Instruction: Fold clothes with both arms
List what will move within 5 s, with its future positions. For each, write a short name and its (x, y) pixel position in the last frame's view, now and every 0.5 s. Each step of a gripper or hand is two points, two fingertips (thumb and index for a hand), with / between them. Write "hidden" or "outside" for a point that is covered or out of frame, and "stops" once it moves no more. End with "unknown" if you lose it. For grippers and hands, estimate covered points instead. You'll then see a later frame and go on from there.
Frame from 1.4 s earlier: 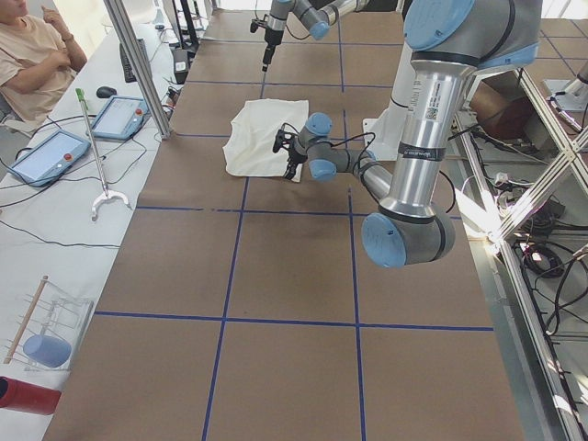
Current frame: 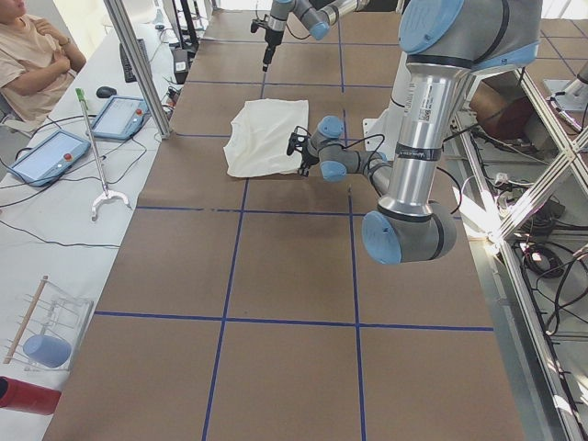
cream white shirt: (266, 138) (258, 143) (251, 147) (242, 151) (234, 153) (234, 153) (234, 153) (234, 153) (234, 153) (239, 150) (255, 142)
hand on the right: (64, 55)/(71, 62) (73, 55)/(80, 61) (82, 55)/(90, 60) (86, 55)/(95, 60) stops
robot's left gripper: (300, 172)/(300, 171) (273, 179)/(274, 179) (214, 184)/(214, 183) (187, 174)/(188, 172) (191, 177)/(202, 165) (195, 177)/(208, 161) (198, 177)/(211, 161) (201, 177)/(213, 161) (202, 178)/(214, 163) (204, 178)/(216, 162) (208, 176)/(219, 160)
robot's right gripper: (265, 71)/(269, 64) (265, 71)/(269, 64) (264, 71)/(268, 63) (264, 72)/(268, 64) (254, 89)/(261, 82) (255, 109)/(260, 104) (264, 121)/(269, 115) (269, 125)/(273, 119) (271, 124)/(273, 122) (272, 121)/(272, 121) (295, 114)/(295, 114)

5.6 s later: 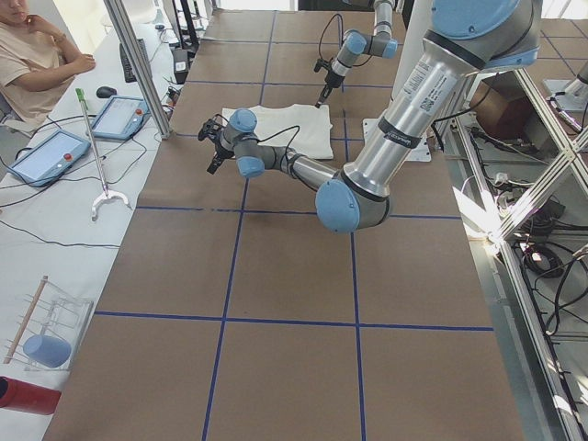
robot's left gripper: (211, 172)/(222, 156) (221, 167)/(231, 150) (267, 161)/(272, 140) (312, 160)/(309, 139) (328, 160)/(325, 145) (329, 158)/(325, 143) (328, 157)/(324, 144) (326, 151)/(325, 148) (325, 149)/(325, 148) stops
robot's right gripper: (316, 107)/(316, 107) (319, 99)/(321, 95) (323, 87)/(325, 84) (322, 86)/(325, 83) (322, 86)/(325, 83) (322, 86)/(325, 84) (322, 86)/(325, 84) (322, 86)/(325, 84) (319, 91)/(324, 88) (311, 102)/(319, 98) (306, 106)/(314, 100)

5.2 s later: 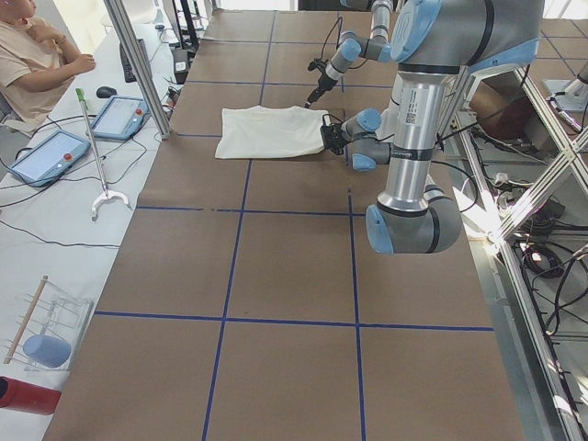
cream white shirt: (272, 132) (272, 132) (272, 132) (272, 132) (272, 131) (273, 131) (290, 131) (309, 132) (308, 135) (306, 139) (305, 141)
hand on the left: (34, 27)/(28, 30) (34, 28)/(28, 31) (33, 24)/(27, 26) (33, 21)/(27, 22) (35, 21)/(30, 21) (38, 20)/(32, 20) stops
robot's left gripper: (326, 145)/(326, 144) (327, 144)/(326, 143) (327, 144)/(326, 143) (327, 144)/(326, 143) (327, 144)/(327, 143) (327, 141)/(327, 140) (335, 114)/(335, 113) (351, 98)/(351, 97) (336, 107)/(336, 106) (311, 120)/(311, 120) (301, 134)/(301, 133)
robot's right gripper: (307, 109)/(314, 102) (309, 112)/(315, 106) (310, 112)/(316, 107) (311, 113)/(316, 108) (312, 112)/(315, 110) (313, 109)/(313, 109) (320, 97)/(320, 97) (345, 80)/(345, 80) (327, 87)/(327, 87) (302, 101)/(302, 101) (287, 115)/(287, 115)

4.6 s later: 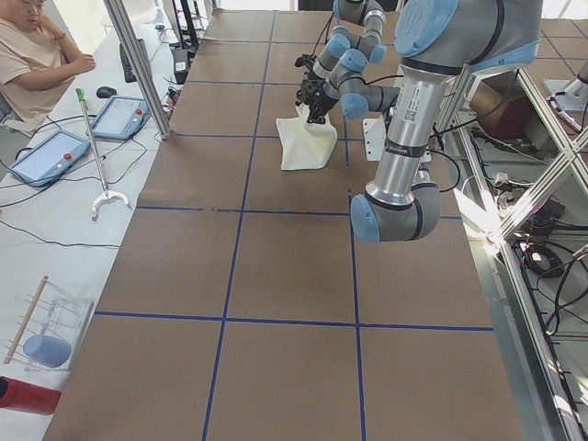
robot's left gripper: (306, 125)/(306, 124) (301, 136)/(300, 135) (300, 138)/(300, 132) (296, 134)/(299, 115) (295, 133)/(298, 115) (296, 133)/(299, 115) (296, 133)/(299, 115) (296, 140)/(300, 121) (294, 155)/(302, 136) (304, 156)/(313, 138) (320, 156)/(329, 138)
robot's right gripper: (295, 106)/(295, 106) (287, 116)/(287, 116) (282, 116)/(288, 112) (291, 106)/(298, 98) (296, 121)/(301, 110) (288, 125)/(291, 113) (269, 121)/(275, 108) (252, 104)/(258, 93) (254, 95)/(259, 85) stops

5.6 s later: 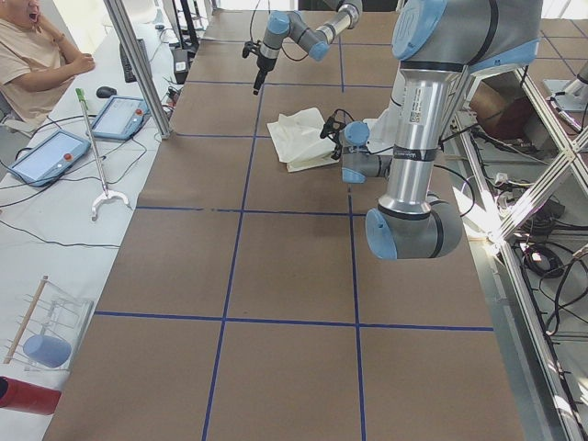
hand on the right: (85, 54)/(94, 59) (94, 70)/(103, 73) (102, 85)/(111, 87) stops
robot's left gripper: (338, 151)/(348, 132) (344, 146)/(355, 127) (333, 135)/(335, 113) (330, 139)/(328, 118) (330, 152)/(328, 131) (330, 154)/(328, 133) (315, 147)/(314, 125) (291, 153)/(294, 131) (286, 157)/(290, 134) stops
robot's right gripper: (256, 94)/(261, 83) (256, 94)/(261, 83) (255, 94)/(260, 83) (255, 94)/(260, 83) (255, 94)/(260, 83) (256, 94)/(261, 83) (257, 94)/(263, 84) (275, 112)/(280, 106) (279, 123)/(283, 119) (278, 120)/(278, 119) (274, 123)/(274, 123)

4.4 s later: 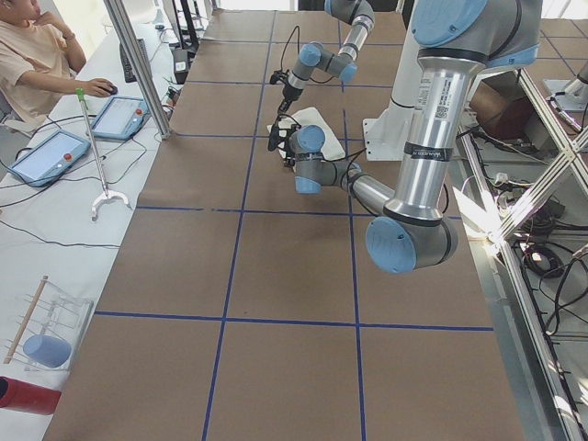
robot's left gripper: (286, 158)/(290, 136) (286, 160)/(290, 137) (284, 162)/(289, 139) (277, 163)/(278, 144) (285, 163)/(286, 146) (287, 163)/(287, 151) (286, 159)/(286, 159) (281, 167)/(281, 167) (279, 170)/(280, 164) (266, 175)/(274, 157) (235, 187)/(253, 173)
robot's right gripper: (278, 121)/(280, 119) (275, 122)/(275, 122) (266, 120)/(269, 117) (252, 102)/(259, 94) (252, 99)/(259, 91) (253, 98)/(260, 90) (254, 98)/(260, 89) (254, 98)/(261, 89) (255, 98)/(261, 90) (252, 92)/(258, 82) (248, 51)/(249, 40)

